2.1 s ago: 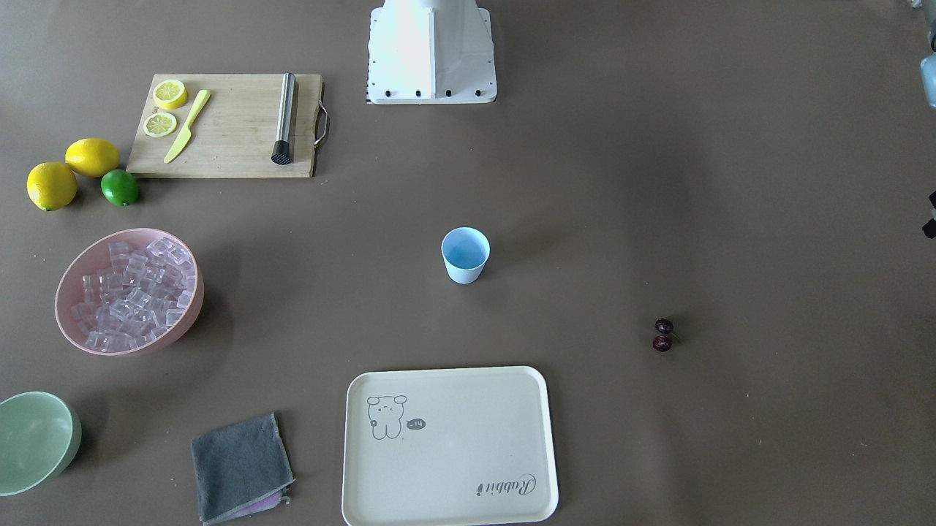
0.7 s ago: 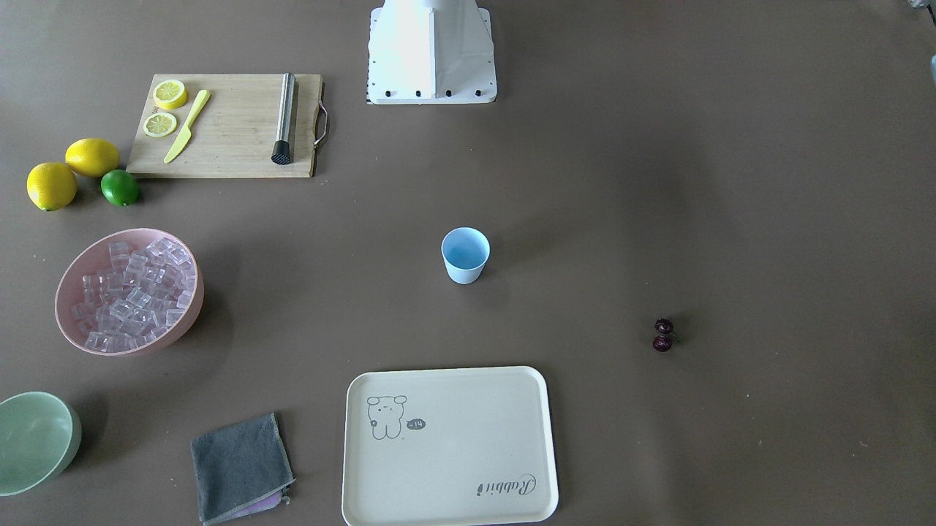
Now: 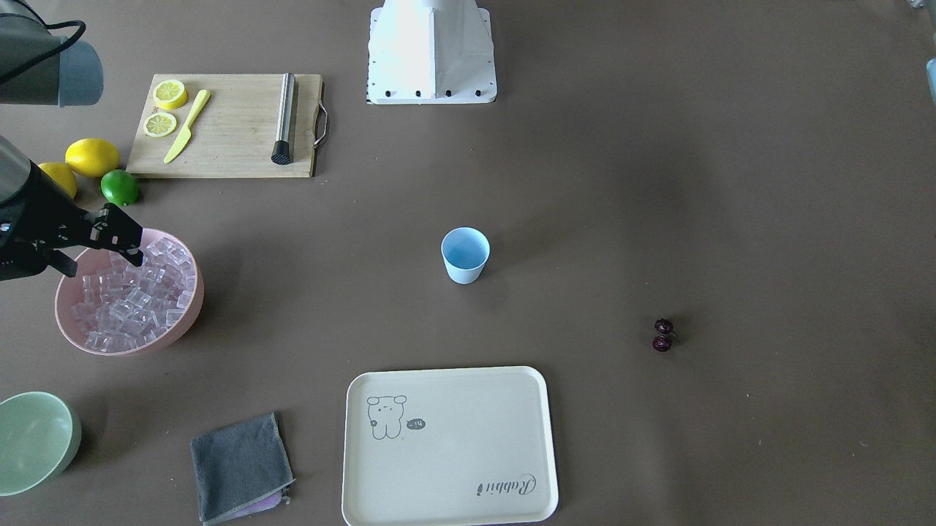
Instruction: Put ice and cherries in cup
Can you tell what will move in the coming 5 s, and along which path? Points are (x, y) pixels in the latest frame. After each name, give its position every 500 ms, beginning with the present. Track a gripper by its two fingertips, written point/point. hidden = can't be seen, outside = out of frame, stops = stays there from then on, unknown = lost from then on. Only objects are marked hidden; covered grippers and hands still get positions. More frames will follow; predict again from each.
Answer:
clear ice cube: (124, 308) (124, 308) (124, 308) (124, 308) (124, 308) (124, 308) (124, 308) (124, 308) (125, 306) (124, 304) (153, 294)
robot's right gripper: (138, 262)/(77, 272) (156, 280)/(95, 288) (161, 297)/(103, 307) (155, 295)/(98, 304) (157, 295)/(100, 304) (157, 297)/(100, 305) (157, 299)/(104, 307) (157, 299)/(107, 307) (152, 303)/(110, 308) (137, 309)/(119, 310) (133, 298)/(114, 300)

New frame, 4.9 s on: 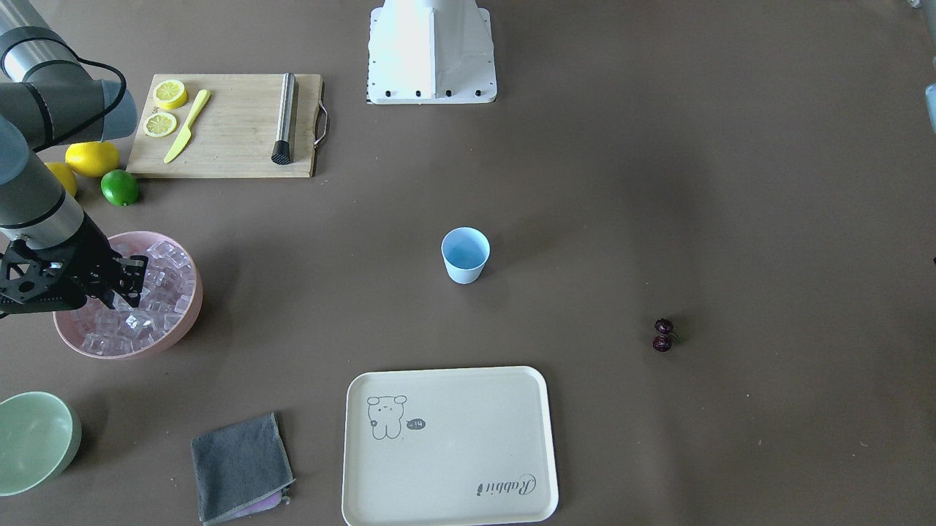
clear ice cube: (121, 302) (233, 272) (344, 242) (442, 218) (454, 226) (466, 235) (468, 245) (467, 256) stops
robot's left gripper: outside outside outside outside/(932, 271) outside/(926, 272) outside/(924, 271) outside/(923, 271) outside/(919, 271) (903, 313)/(840, 290) (842, 319)/(782, 296) (841, 312)/(781, 288)
robot's right gripper: (136, 304)/(118, 305) (154, 268)/(134, 270) (317, 228)/(298, 233) (461, 221)/(443, 225) (487, 231)/(471, 235) (480, 240)/(464, 243) (476, 241)/(460, 245) (494, 253)/(455, 260) (480, 262)/(422, 275) (362, 275)/(300, 293) (190, 269)/(128, 294)

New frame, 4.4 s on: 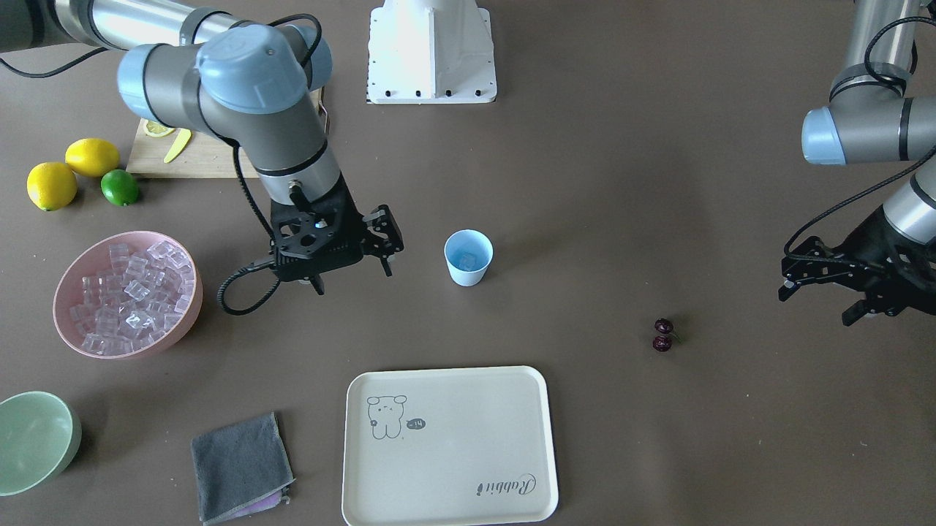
clear ice cube: (137, 291) (137, 291) (137, 291) (136, 292) (134, 293) (136, 290) (172, 281) (281, 265) (391, 250) (456, 244) (461, 251)
robot's left gripper: (843, 320)/(783, 297) (841, 313)/(781, 289) (842, 312)/(781, 288) (847, 305)/(786, 281) (851, 300)/(790, 276) stops
robot's right gripper: (387, 274)/(325, 291) (203, 269)/(139, 294) (171, 272)/(113, 295) (162, 286)/(109, 309) (156, 287)/(106, 308) (146, 294)/(130, 301) (164, 281)/(149, 288) (321, 271)/(305, 275) (444, 246)/(429, 249) (466, 250)/(452, 253) (467, 255)/(453, 257)

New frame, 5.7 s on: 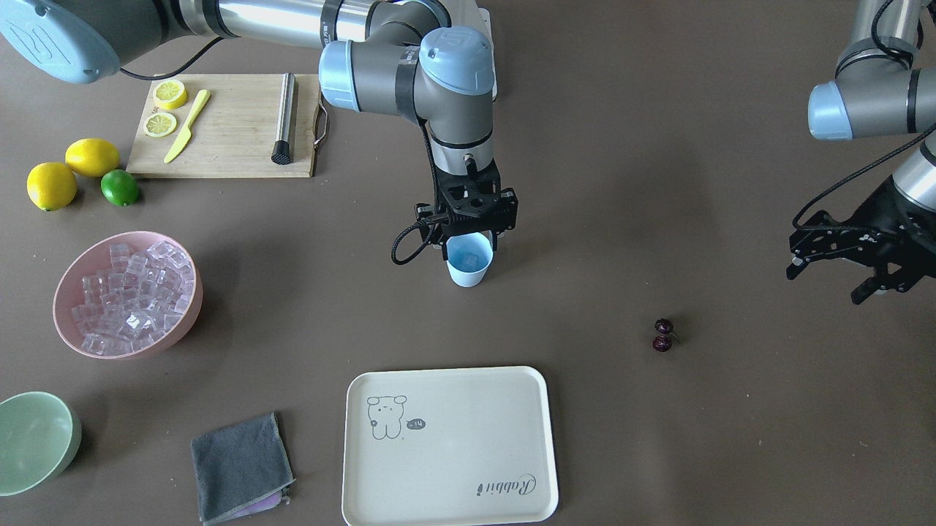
clear ice cube: (136, 321) (136, 321) (136, 321) (136, 321) (136, 321) (137, 321) (138, 321) (139, 321) (140, 320) (147, 311) (161, 291)
robot's right gripper: (491, 251)/(449, 259) (407, 275)/(345, 287) (220, 294)/(158, 308) (145, 299)/(78, 316) (145, 302)/(82, 319) (156, 300)/(96, 318) (163, 308)/(106, 327) (162, 315)/(127, 328) (162, 316)/(131, 327) (164, 312)/(132, 324) (150, 297)/(117, 310)

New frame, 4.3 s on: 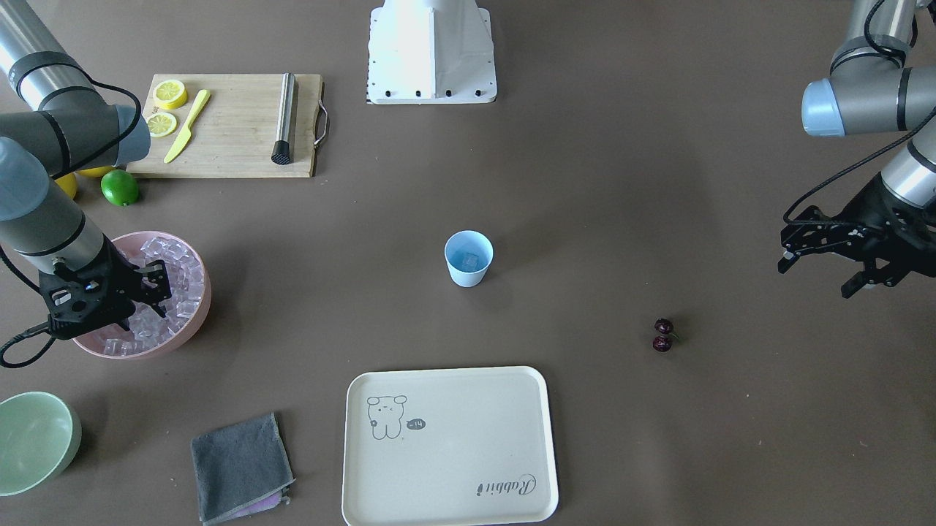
clear ice cube: (140, 320) (155, 299) (170, 279) (281, 264) (431, 252) (470, 249) (464, 249) (463, 251) (467, 255) (472, 259) (474, 260)
robot's left gripper: (842, 293)/(783, 270) (843, 293)/(783, 271) (840, 294)/(781, 271) (839, 295)/(781, 272) (840, 301)/(782, 279) (828, 303)/(770, 281) (825, 305)/(767, 282) (825, 306)/(767, 283) (823, 307)/(765, 284) (823, 307)/(765, 284) (807, 320)/(748, 295)
robot's right gripper: (163, 315)/(132, 326) (156, 305)/(124, 318) (165, 276)/(131, 289) (332, 267)/(297, 276) (486, 254)/(452, 259) (495, 249)/(464, 253) (489, 246)/(460, 250) (481, 249)/(452, 254) (481, 248)/(453, 252) (486, 249)/(448, 255) (499, 243)/(442, 252)

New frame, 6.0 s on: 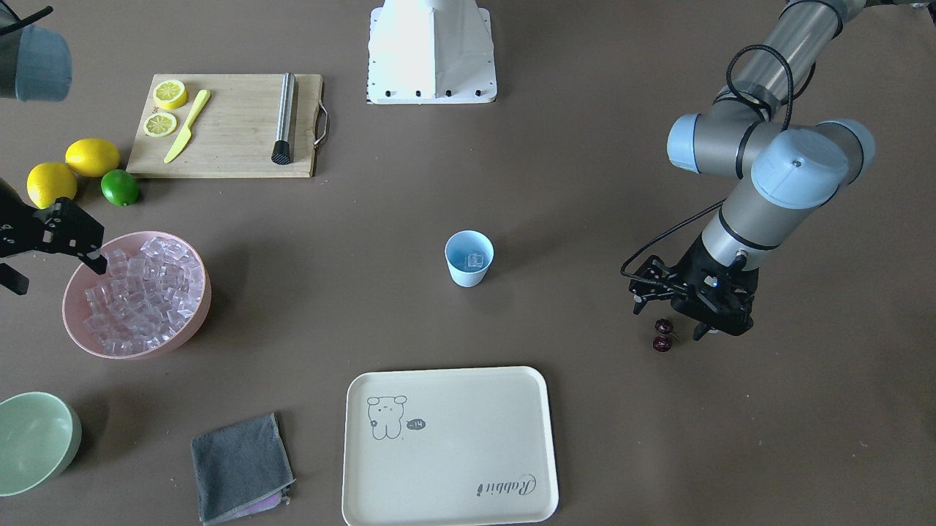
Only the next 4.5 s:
dark red cherry: (663, 326) (663, 326) (663, 326) (663, 326) (663, 326) (661, 324) (656, 321) (600, 294) (523, 257) (480, 237)
dark red cherry: (661, 343) (661, 343) (661, 343) (662, 343) (664, 343) (664, 341) (661, 336) (606, 308) (531, 271) (488, 250)
robot's left gripper: (693, 334)/(639, 310) (696, 337)/(642, 315) (705, 348)/(653, 329) (701, 348)/(650, 329) (691, 351)/(660, 340) (672, 343)/(661, 339) (669, 339)/(660, 337) (633, 304)/(624, 301) (518, 238)/(509, 235) (498, 269)/(489, 266)
robot's right gripper: (108, 271)/(35, 290) (19, 225)/outside outside outside outside stops

